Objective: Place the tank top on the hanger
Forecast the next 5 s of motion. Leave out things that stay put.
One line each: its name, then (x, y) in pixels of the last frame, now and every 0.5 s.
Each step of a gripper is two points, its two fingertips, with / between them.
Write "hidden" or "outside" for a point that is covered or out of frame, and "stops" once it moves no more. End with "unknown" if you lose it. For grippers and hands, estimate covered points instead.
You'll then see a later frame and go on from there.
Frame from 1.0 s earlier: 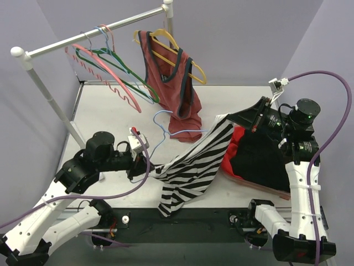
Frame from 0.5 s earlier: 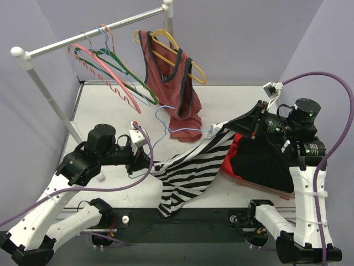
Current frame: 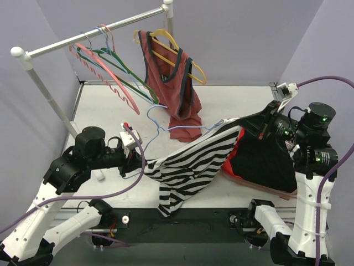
black and white striped tank top: (191, 165) (190, 165) (189, 168) (187, 175) (185, 172) (170, 159) (154, 162) (129, 161) (101, 150) (97, 140) (95, 134)
light blue wire hanger: (169, 142) (169, 139) (174, 140) (177, 149) (171, 144) (142, 133) (118, 145) (70, 143) (49, 127) (60, 102) (65, 90)
robot's left gripper: (147, 162)/(147, 162) (150, 159)/(150, 160) (155, 161)/(155, 162) (155, 168)/(155, 169) (152, 168)/(152, 169) (130, 161)/(130, 162) (113, 179)/(113, 180) (82, 181)/(82, 181) (71, 160)/(72, 160) (75, 139)/(75, 139) (80, 119)/(80, 118)
robot's right gripper: (239, 119)/(239, 119) (231, 126)/(231, 126) (226, 129)/(233, 121) (222, 160)/(225, 142) (227, 135)/(238, 119) (234, 132)/(248, 124) (236, 133)/(251, 128) (237, 134)/(252, 130) stops

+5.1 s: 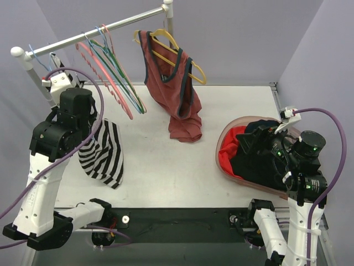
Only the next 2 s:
robot's left gripper: (79, 114)/(80, 114) (82, 112)/(83, 112) (73, 121)/(91, 109) (62, 128)/(85, 115) (94, 123)/(114, 121)
robot's right gripper: (239, 133)/(254, 130) (240, 134)/(255, 131) (239, 138)/(254, 134) (245, 136)/(264, 133) (285, 129)/(313, 139)

